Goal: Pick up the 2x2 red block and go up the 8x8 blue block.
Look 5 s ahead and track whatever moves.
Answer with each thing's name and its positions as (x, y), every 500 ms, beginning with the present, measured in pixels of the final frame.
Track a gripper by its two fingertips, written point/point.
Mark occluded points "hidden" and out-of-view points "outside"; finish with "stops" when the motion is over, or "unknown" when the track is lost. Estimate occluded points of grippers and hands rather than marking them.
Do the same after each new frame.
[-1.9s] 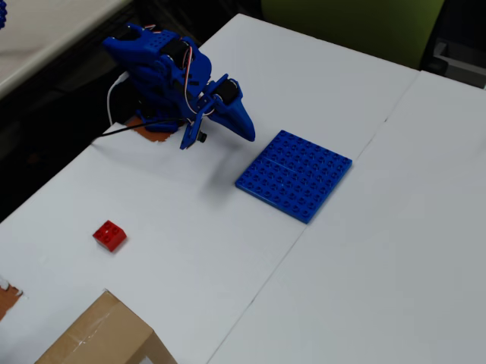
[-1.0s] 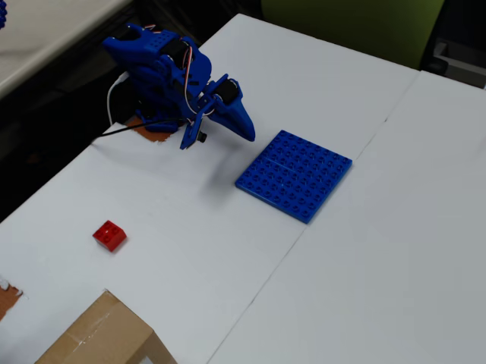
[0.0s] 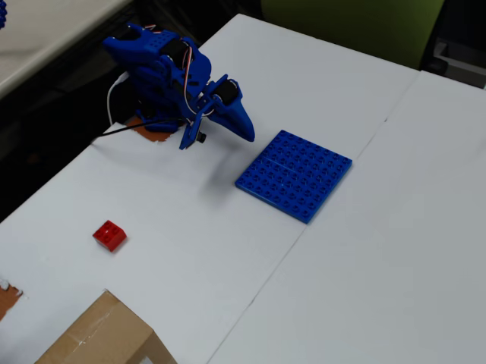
gripper: (249, 146)/(249, 146) (254, 147)/(254, 147) (228, 140)/(228, 140) (173, 149)/(173, 149) (143, 188)/(144, 187) (119, 210)/(121, 209) (103, 232)/(110, 226) (100, 232)/(116, 217) (99, 241)/(121, 221) (100, 246)/(123, 224) (102, 247)/(124, 225)

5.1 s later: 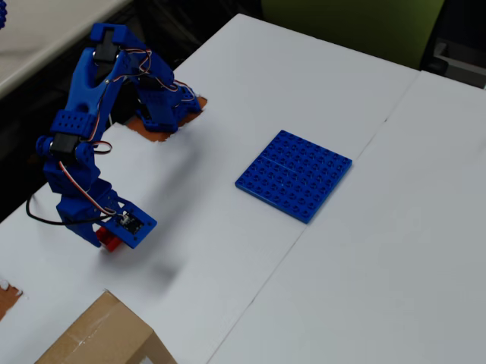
red 2x2 block: (109, 236) (110, 235) (119, 221) (138, 188) (164, 155) (213, 125) (252, 112) (278, 120) (286, 123) stops
gripper: (102, 247)/(122, 228) (103, 248)/(116, 235) (107, 237)/(120, 223) (117, 204)/(128, 191) (159, 168)/(166, 156) (221, 135)/(217, 127) (261, 122)/(251, 116) (287, 129)/(273, 123) (299, 133)/(284, 128) stops

